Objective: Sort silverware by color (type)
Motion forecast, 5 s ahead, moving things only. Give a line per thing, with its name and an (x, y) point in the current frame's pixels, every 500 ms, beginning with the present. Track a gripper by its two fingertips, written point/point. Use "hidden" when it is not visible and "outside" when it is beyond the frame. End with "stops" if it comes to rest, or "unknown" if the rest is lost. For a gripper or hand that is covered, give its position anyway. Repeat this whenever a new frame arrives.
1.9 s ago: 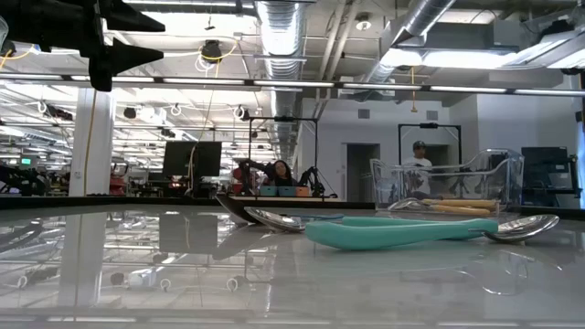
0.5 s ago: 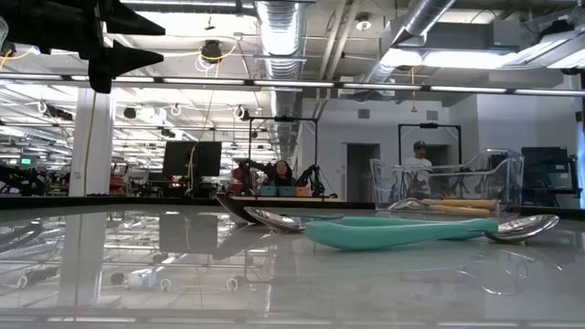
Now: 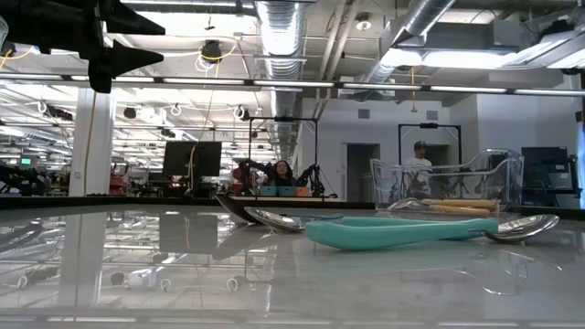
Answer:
robot's right gripper: outside outside outside outside outside outside outside outside/(368, 13) (336, 108)/(337, 115) (348, 105)/(346, 118) (341, 105)/(343, 121)

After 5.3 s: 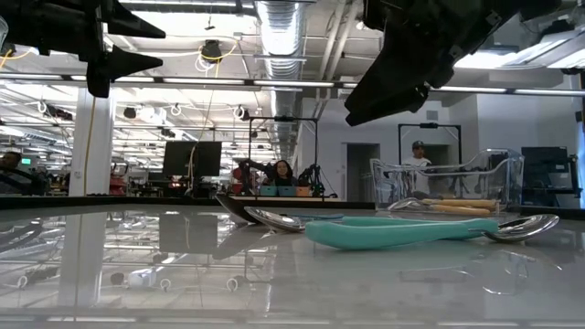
robot's left gripper: (162, 61)/(166, 38) (162, 61)/(166, 38) (162, 61)/(166, 38) (163, 60)/(166, 37) (165, 60)/(167, 37) (166, 55)/(167, 31) (166, 40)/(161, 14) (158, 33)/(151, 5) stops
robot's right gripper: (344, 109)/(346, 124) (351, 119)/(353, 132) (352, 118)/(354, 131) (344, 134)/(347, 145) (327, 107)/(330, 120) (359, 128)/(359, 140) (354, 116)/(356, 130) (356, 115)/(357, 130) (370, 105)/(367, 126) (339, 82)/(339, 96) (349, 117)/(350, 124)

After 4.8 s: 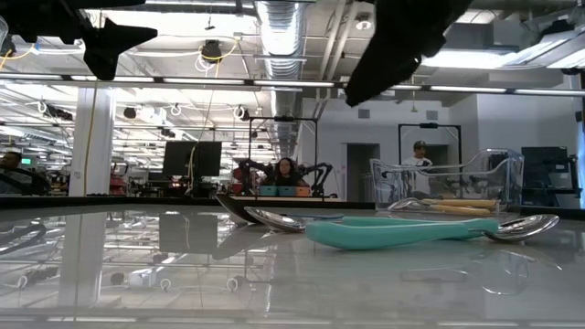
teal-handled spoon: (377, 225) (377, 225) (377, 225) (376, 225) (376, 225) (346, 99) (413, 28) hidden hidden hidden hidden
robot's left gripper: (158, 33)/(148, 4) (158, 34)/(149, 5) (158, 35)/(150, 6) (158, 39)/(151, 11) (158, 39)/(151, 11) (158, 42)/(153, 14) stops
robot's right gripper: (345, 93)/(347, 104) (358, 177)/(358, 173) (365, 238)/(366, 219) (369, 247)/(369, 239) (366, 240)/(366, 236) (336, 111)/(336, 113) (401, 37)/(395, 44) outside outside outside outside

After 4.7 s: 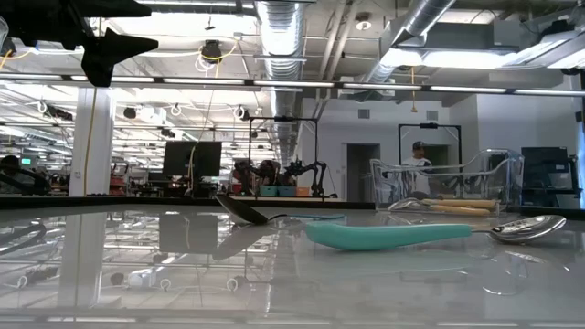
robot's right gripper: outside outside outside outside outside outside outside outside (488, 32)/(468, 52) outside/(392, 21) (437, 50)/(403, 67)

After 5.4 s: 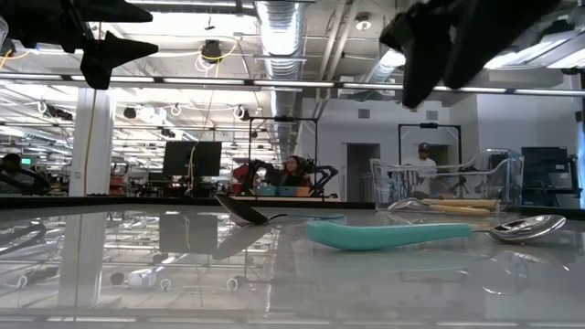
teal-handled spoon: (427, 233) (427, 233) (427, 233) (427, 232) (426, 230) (431, 226) (444, 217) (443, 179) (455, 127) (507, 71) (551, 3)
robot's right gripper: (446, 91)/(404, 109) (464, 166)/(417, 170) (472, 221)/(421, 215) (490, 267)/(440, 252) (467, 263)/(451, 257) (458, 255)/(447, 251) (465, 232)/(454, 230) (463, 196)/(451, 195) (477, 141)/(463, 144) (531, 92)/(513, 95) outside

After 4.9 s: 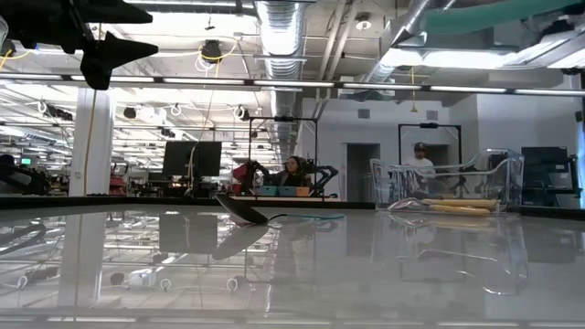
teal-handled spoon: (544, 4) (580, 3) hidden hidden hidden hidden hidden hidden hidden hidden hidden
robot's right gripper: outside/(578, 18) outside outside outside outside outside outside outside outside outside outside

